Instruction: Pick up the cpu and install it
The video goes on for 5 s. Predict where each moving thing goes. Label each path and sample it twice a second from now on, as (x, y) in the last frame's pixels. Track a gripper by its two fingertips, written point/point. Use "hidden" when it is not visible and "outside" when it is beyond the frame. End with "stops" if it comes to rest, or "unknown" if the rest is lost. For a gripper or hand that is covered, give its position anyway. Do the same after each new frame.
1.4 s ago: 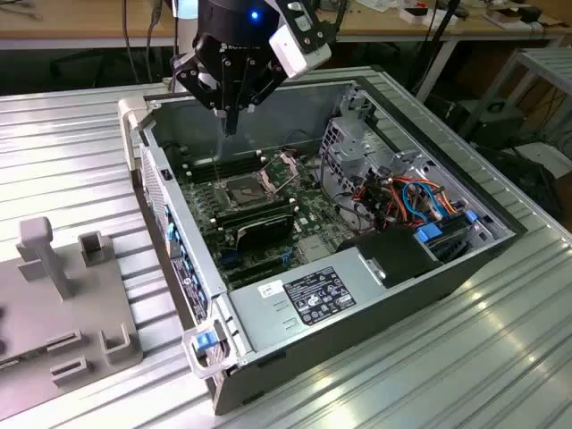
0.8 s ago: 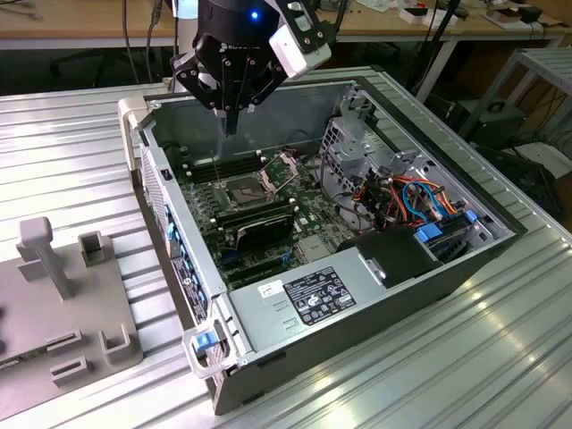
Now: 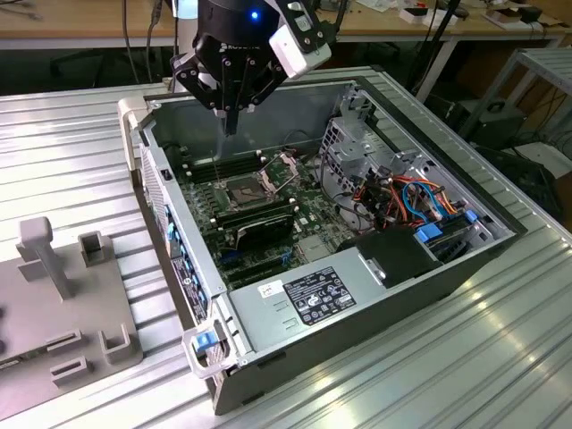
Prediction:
gripper: (229, 130)/(228, 130) (226, 131)/(225, 131) (223, 131)/(222, 131) (221, 131)/(221, 132) (220, 132)/(220, 132) (220, 132)/(219, 132) (218, 132)/(218, 132) (212, 133)/(212, 133) (207, 134)/(207, 134) (204, 134)/(203, 134) (202, 135)/(201, 135)

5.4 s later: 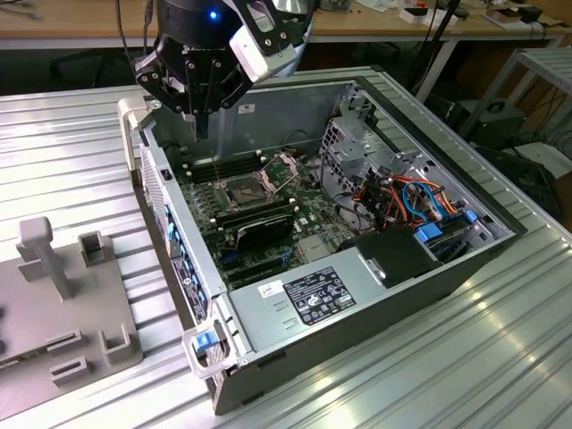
gripper: (200, 135)/(200, 135) (199, 135)/(199, 135) (199, 135)/(199, 135) (197, 135)/(196, 136) (193, 136)/(192, 136) (193, 136)/(192, 136) (193, 136)/(192, 136) (191, 136)/(190, 136) stops

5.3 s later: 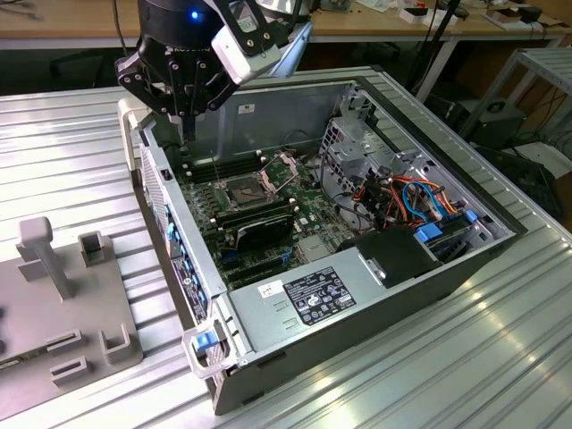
gripper: (187, 137)/(187, 137) (187, 137)/(187, 137) (185, 137)/(184, 137) (180, 138)/(180, 138) (175, 139)/(174, 139) (174, 139)/(174, 139) (173, 139)/(173, 139) (173, 139)/(172, 139) (172, 139)/(172, 139) (172, 139)/(172, 139) (166, 140)/(165, 140)

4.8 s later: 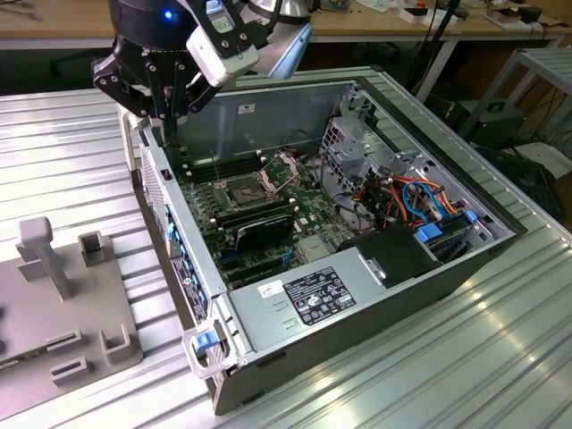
gripper: (171, 140)/(170, 140) (162, 141)/(161, 141) (154, 142)/(154, 142) (146, 144)/(146, 144) (136, 146)/(135, 146) (124, 147)/(124, 148) (112, 150)/(111, 150) (103, 151)/(102, 151) stops

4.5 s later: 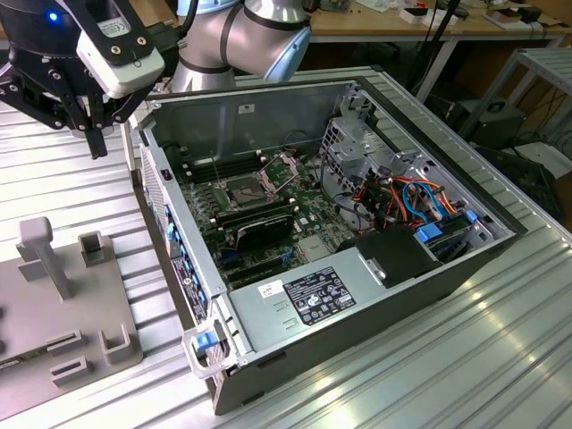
gripper: (100, 152)/(100, 152) (99, 152)/(98, 152) (92, 153)/(91, 153) (87, 154)/(86, 154) (78, 155)/(77, 155) (68, 157)/(67, 157) (59, 158)/(58, 159) (50, 160)/(50, 160) (43, 161)/(43, 161) (33, 163)/(32, 163) (25, 164)/(24, 164)

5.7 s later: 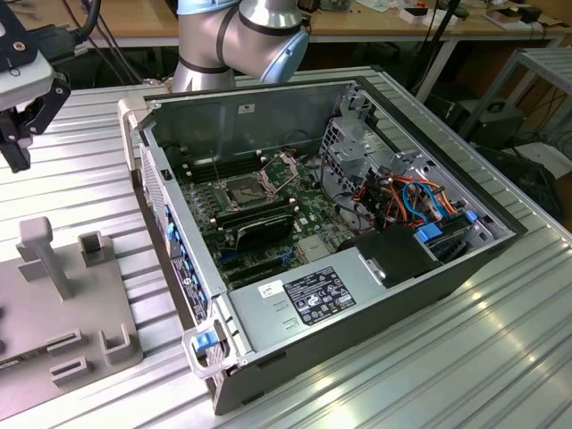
gripper: (24, 164)/(23, 165) (24, 167)/(24, 167) (25, 169)/(25, 169) (26, 170)/(25, 170) (26, 171)/(25, 171) (27, 173)/(26, 173) (28, 174)/(27, 175) (29, 177)/(28, 177) (30, 180)/(30, 180) (29, 183)/(28, 183) (11, 194)/(11, 194)

